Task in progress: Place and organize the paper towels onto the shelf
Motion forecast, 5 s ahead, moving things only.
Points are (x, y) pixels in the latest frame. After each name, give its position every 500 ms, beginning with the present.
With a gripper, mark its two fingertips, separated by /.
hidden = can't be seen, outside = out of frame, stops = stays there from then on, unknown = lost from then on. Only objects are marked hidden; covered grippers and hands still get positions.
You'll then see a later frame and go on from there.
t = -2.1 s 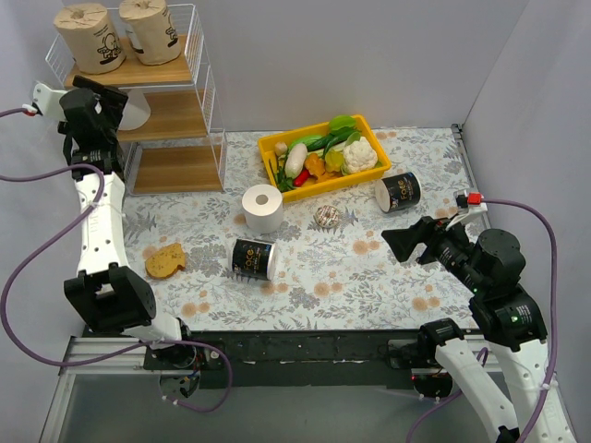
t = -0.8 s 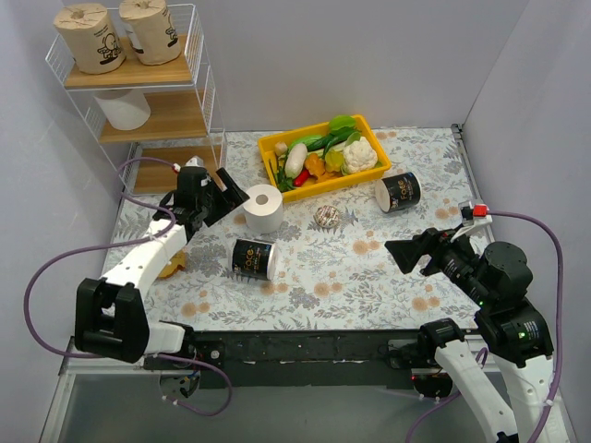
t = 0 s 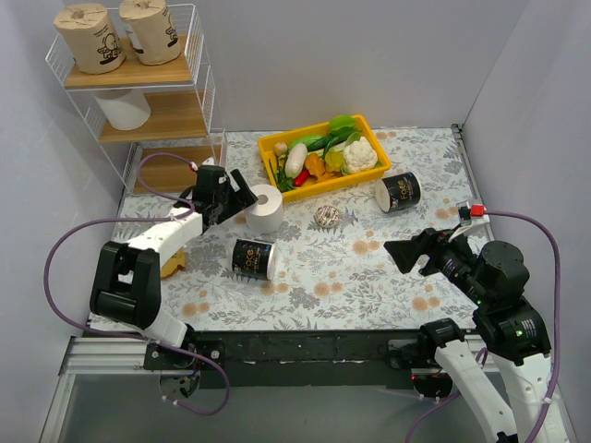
white paper roll: (263, 209) (262, 209) (255, 207) (229, 192) (171, 157) (171, 134) (173, 124) (179, 156) (193, 270) (191, 305) (191, 305)
robot's left gripper: (234, 212)/(256, 198) (242, 205)/(255, 197) (236, 207)/(248, 200) (205, 197)/(216, 188) (144, 165)/(154, 153) (142, 135)/(150, 123) (142, 115)/(148, 106) (137, 117)/(150, 98) (155, 198)/(168, 175) (152, 237)/(162, 210) (152, 262)/(160, 232)
robot's right gripper: (386, 241)/(411, 237) (386, 241)/(411, 236) (386, 241)/(411, 236) (386, 242)/(411, 237) (386, 242)/(411, 237) (386, 241)/(411, 236) (385, 240)/(410, 235) (384, 237)/(409, 233) (384, 238)/(409, 234) (383, 242)/(407, 237) (366, 242)/(383, 239)

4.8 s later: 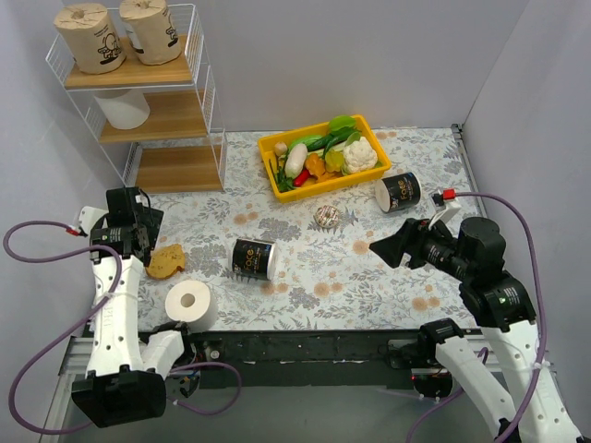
white paper roll: (191, 305) (191, 305) (191, 305) (191, 305) (190, 305) (194, 300) (210, 263) (219, 243) (223, 235) stops
black-wrapped paper roll: (253, 258) (253, 258) hidden (253, 258) (253, 258) (253, 258) (253, 258) (259, 252) (262, 248) stops
robot's left gripper: (146, 251)/(155, 221) (158, 282)/(170, 251) (111, 247)/(118, 207) (89, 252)/(89, 210) (89, 252)/(90, 210) (93, 250)/(94, 208) (120, 253)/(127, 214) (164, 256)/(181, 225) (190, 251)/(207, 223) (206, 255)/(222, 229) (204, 253)/(219, 229)
robot's right gripper: (371, 244)/(390, 240) (317, 259)/(336, 254) (200, 271)/(226, 261) (195, 288)/(222, 277) (187, 290)/(214, 278) (193, 295)/(210, 285) (212, 256)/(226, 250) (217, 227)/(240, 219) (266, 213)/(293, 205) (296, 221)/(322, 215) (300, 223)/(326, 217)

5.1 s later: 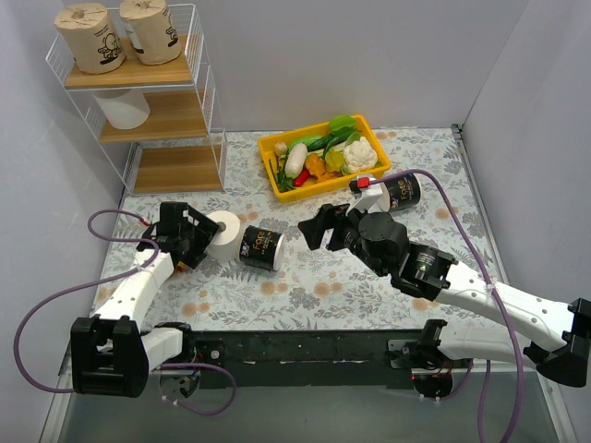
white paper roll: (223, 235) (221, 236) (197, 196) (175, 148) (169, 120) (171, 112) (167, 108) (165, 108) (165, 108) (168, 103) (168, 102)
robot's left gripper: (205, 254)/(219, 230) (207, 249)/(216, 233) (184, 217)/(193, 200) (160, 161)/(168, 142) (156, 140)/(162, 121) (159, 132)/(165, 113) (153, 117)/(161, 92) (146, 138)/(147, 130) (153, 135)/(154, 126) (161, 127)/(163, 116) (166, 140)/(171, 120)
robot's right gripper: (300, 223)/(326, 217) (298, 225)/(325, 219) (304, 226)/(330, 220) (316, 228)/(341, 222) (321, 227)/(347, 221) (320, 228)/(346, 222) (320, 228)/(346, 222) (320, 229)/(346, 223) (322, 228)/(347, 222) (318, 229)/(344, 223) (309, 236)/(334, 231)

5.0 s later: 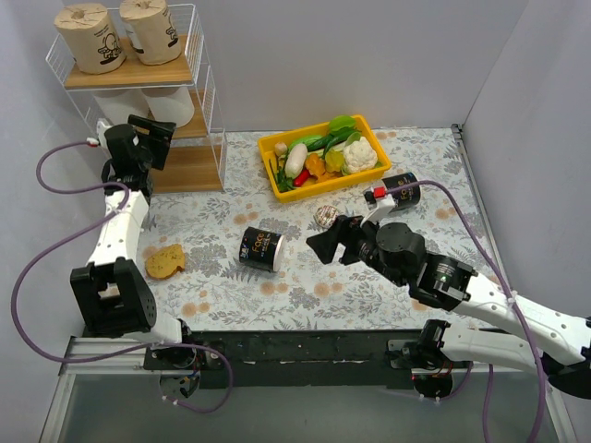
black-wrapped paper roll: (262, 248) (262, 248) (262, 248) (264, 256) (271, 282) (264, 284) (266, 285) (265, 278) (270, 266) stops
robot's left gripper: (168, 145)/(173, 123) (183, 201)/(196, 177) (199, 224)/(214, 203) (202, 241)/(218, 220) (224, 247)/(242, 232) (220, 248)/(245, 233) (204, 243)/(228, 222) (210, 247)/(231, 225) (215, 254)/(235, 235) (232, 267)/(254, 252) (247, 267)/(269, 256)
robot's right gripper: (308, 239)/(332, 234) (285, 258)/(309, 256) (274, 246)/(294, 245) (283, 250)/(293, 250) (306, 263)/(316, 263) (289, 264)/(303, 256) (267, 267)/(276, 246) (265, 256)/(272, 245) (286, 254)/(293, 245) (302, 237)/(315, 227) (322, 227)/(338, 218)

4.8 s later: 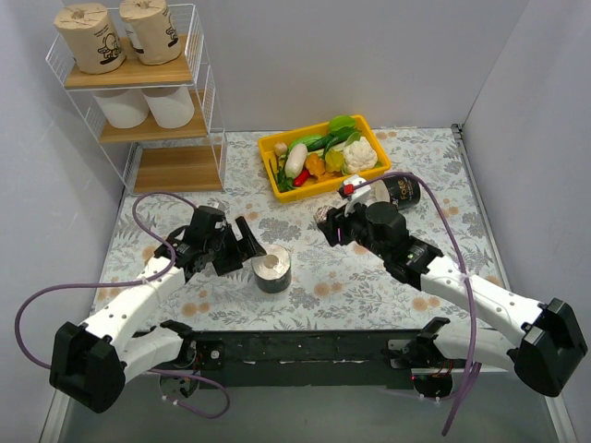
black-wrapped paper roll: (272, 269) (272, 269) (269, 263) (198, 210) (163, 190) (150, 175) (148, 170) stops
robot's left gripper: (243, 265)/(265, 253) (250, 269)/(269, 260) (251, 266)/(263, 260) (186, 219)/(194, 209) (152, 206)/(155, 194) (141, 187)/(143, 176) (139, 177)/(139, 165) (141, 177)/(141, 156) (150, 185)/(150, 155) (145, 196)/(149, 164) (211, 220)/(230, 201)
robot's right gripper: (318, 223)/(332, 214) (325, 226)/(341, 218) (328, 227)/(343, 219) (337, 225)/(354, 217) (346, 232)/(363, 224) (351, 224)/(368, 216) (352, 222)/(369, 214) (356, 220)/(374, 213) (359, 221)/(377, 214) (354, 221)/(377, 215) (385, 197)/(414, 194)

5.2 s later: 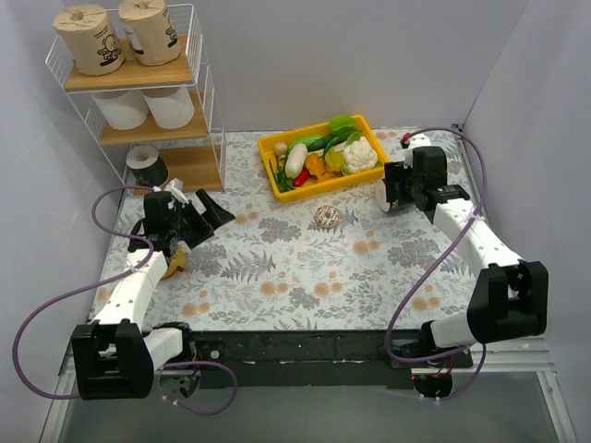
black-wrapped paper roll: (398, 192) (398, 192) (398, 192) (359, 206) (312, 222) (271, 237) (258, 242) stops
robot's left gripper: (213, 232)/(234, 216) (214, 233)/(235, 219) (211, 229)/(233, 215) (212, 230)/(234, 216) (206, 229)/(228, 214) (190, 241)/(210, 216) (195, 249)/(215, 224) (207, 254)/(230, 232) (226, 248)/(248, 230) (236, 249)/(252, 236) (241, 245)/(251, 237)
robot's right gripper: (390, 190)/(419, 186) (380, 194)/(404, 183) (385, 196)/(404, 183) (390, 190)/(403, 183) (352, 205)/(365, 201) (269, 235)/(280, 231) (256, 233)/(278, 227) (292, 220)/(316, 211) (316, 226)/(340, 216) (323, 228)/(347, 218) (325, 227)/(349, 217)

